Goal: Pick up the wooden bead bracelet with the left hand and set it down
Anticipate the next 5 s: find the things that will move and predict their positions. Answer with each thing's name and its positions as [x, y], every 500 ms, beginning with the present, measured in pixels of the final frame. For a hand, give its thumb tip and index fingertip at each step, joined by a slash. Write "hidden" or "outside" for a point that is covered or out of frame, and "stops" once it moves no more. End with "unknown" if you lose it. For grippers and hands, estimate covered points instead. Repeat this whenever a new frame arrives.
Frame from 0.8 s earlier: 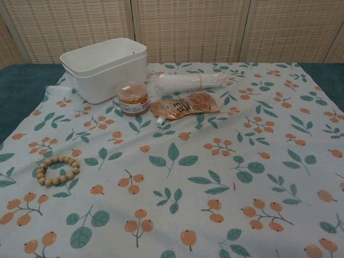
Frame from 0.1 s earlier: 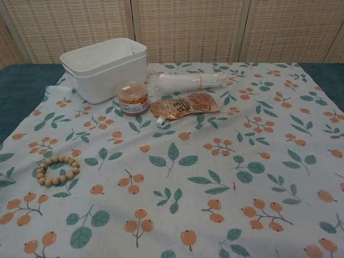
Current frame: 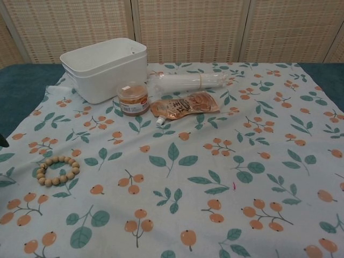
wooden bead bracelet: [58, 170] [58, 170] [58, 170] [46, 174] [36, 180] [21, 169] [10, 146] [8, 99] [7, 81] [2, 96] [4, 100]
five-fingered robot hand: [0, 175]/[8, 146] [32, 190]/[53, 168] [35, 196]/[61, 170] [29, 193]/[47, 176] [25, 195]/[35, 180] [11, 179]/[23, 167] [1, 152]/[14, 141] [0, 105]/[8, 93] [0, 86]/[5, 80] [0, 98]/[5, 93] [0, 104]/[5, 98]

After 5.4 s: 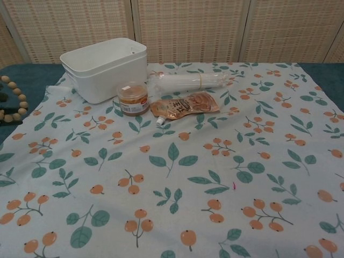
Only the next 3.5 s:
wooden bead bracelet: [6, 99] [14, 103] [15, 109] [14, 109] [21, 112] [34, 130] [56, 162] [69, 175]
five-fingered robot hand: [0, 105]/[6, 98] [0, 109]/[13, 102] [0, 117]/[13, 109] [0, 117]/[13, 108] [2, 129]/[26, 118] [12, 148]/[42, 143] [23, 164]/[49, 158] [18, 166]/[46, 140]

